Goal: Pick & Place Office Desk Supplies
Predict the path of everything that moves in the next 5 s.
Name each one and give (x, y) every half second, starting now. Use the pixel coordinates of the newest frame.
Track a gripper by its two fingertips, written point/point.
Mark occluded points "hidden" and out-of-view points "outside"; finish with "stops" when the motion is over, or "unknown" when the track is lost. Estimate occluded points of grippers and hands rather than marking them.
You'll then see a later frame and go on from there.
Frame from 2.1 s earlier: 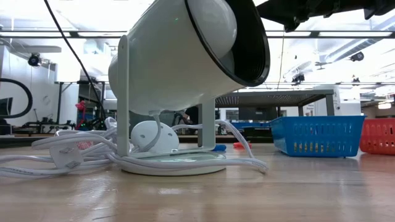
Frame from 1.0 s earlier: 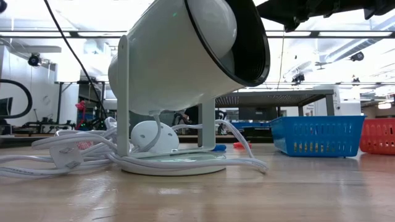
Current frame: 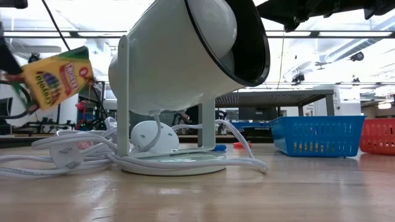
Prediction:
robot's left gripper: (21, 72)/(21, 72) (80, 53)/(80, 53) (119, 52)/(119, 52) (158, 51)/(158, 51) (170, 37)/(170, 37) (168, 33)/(168, 33) (164, 32)/(164, 32) (165, 35)/(165, 35) (165, 35)/(165, 35) (163, 39)/(163, 39) (163, 42)/(163, 42)
robot's right gripper: (257, 10)/(256, 13) (257, 10)/(256, 13) (257, 10)/(256, 13) (257, 10)/(256, 13) (257, 10)/(256, 13) (257, 10)/(256, 13) (257, 10)/(256, 13) (256, 7)/(256, 10) (255, 4)/(255, 8) (234, 28)/(234, 30) (217, 24)/(218, 25)

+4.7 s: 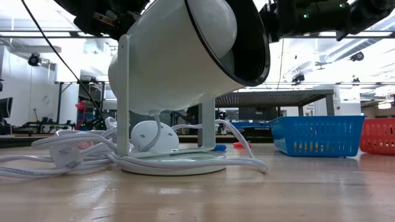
robot's left gripper: (161, 44)/(161, 44) (163, 42)/(163, 42) (163, 42)/(163, 42) (163, 41)/(163, 41) (163, 41)/(163, 41) (163, 41)/(163, 41) (163, 41)/(163, 41) (163, 41)/(163, 41) (164, 41)/(164, 41) (164, 41)/(164, 41) (169, 40)/(162, 38)
robot's right gripper: (229, 29)/(229, 30) (208, 10)/(209, 11) (218, 3)/(218, 5) outside/(220, 1) outside/(220, 2) outside (218, 5)/(214, 12) (203, 9)/(201, 12) (204, 12)/(203, 13) stops

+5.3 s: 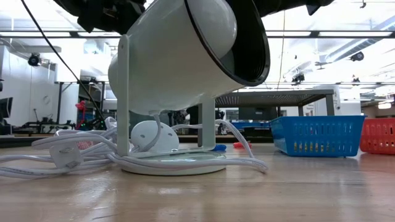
yellow crayon box: hidden hidden hidden (280, 50) (342, 58) (382, 68) (392, 91) (390, 107) (389, 112) (385, 139) (385, 139)
robot's left gripper: (175, 35)/(164, 31) (181, 47)/(176, 44) (181, 51)/(177, 49) stops
robot's right gripper: (204, 13)/(204, 14) (209, 22)/(209, 23) (241, 22)/(242, 23) (283, 42)/(284, 43) (332, 46)/(334, 48) outside outside outside outside outside outside

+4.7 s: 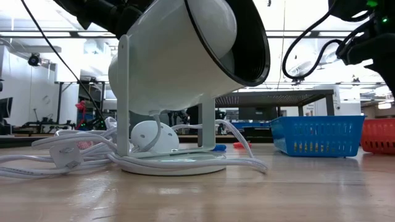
robot's left gripper: (179, 53)/(176, 51) (179, 53)/(176, 52) (173, 62)/(170, 61) (136, 92)/(138, 96) (122, 107)/(127, 108) (113, 106)/(118, 108) (120, 113)/(125, 116) (126, 132)/(129, 137) (119, 133)/(124, 135) (116, 135)/(125, 135) (110, 136)/(120, 137)
robot's right gripper: outside (368, 81)/(377, 82) (274, 19)/(278, 26) (261, 24)/(264, 27) (262, 27)/(266, 29) (262, 26)/(266, 28) (263, 27)/(267, 28) (264, 31)/(268, 32) stops

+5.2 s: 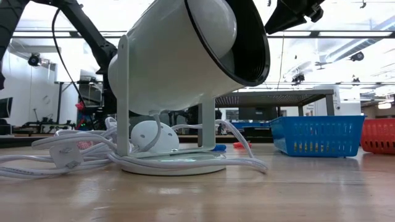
robot's left gripper: (110, 136)/(119, 136) (110, 141)/(120, 141) (109, 142)/(119, 142) (101, 143)/(111, 144) (111, 144)/(121, 145) (112, 146)/(122, 147) (119, 149)/(129, 147) (124, 121)/(133, 117) (109, 124)/(119, 119) (113, 124)/(124, 118) (114, 124)/(124, 119)
robot's right gripper: (264, 32)/(268, 33) (264, 32)/(268, 33) (264, 32)/(268, 33) (263, 33)/(267, 35) (237, 49)/(239, 51) (224, 84)/(227, 85) (219, 78)/(221, 79) (218, 76)/(221, 77) (196, 52)/(196, 54) (196, 55)/(196, 55) (173, 72)/(173, 72)

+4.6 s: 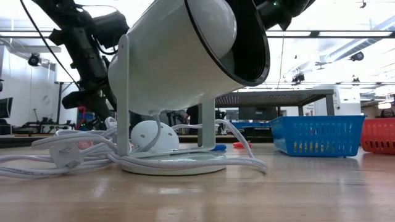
robot's left gripper: (113, 124)/(124, 118) (114, 124)/(124, 119) (103, 135)/(113, 131) (102, 135)/(113, 131) (101, 136)/(112, 131) (106, 134)/(117, 129) (106, 134)/(117, 129) (107, 134)/(118, 129) (107, 134)/(118, 129) (105, 135)/(117, 130) (112, 146)/(122, 136)
robot's right gripper: (194, 55)/(194, 55) (171, 77)/(171, 77) (166, 73)/(166, 73) (163, 68)/(163, 68) (152, 102)/(152, 102) (150, 115)/(150, 115) (146, 132)/(146, 132) (143, 143)/(143, 143) (144, 142)/(144, 142) (147, 147)/(147, 147) (148, 149)/(148, 149)

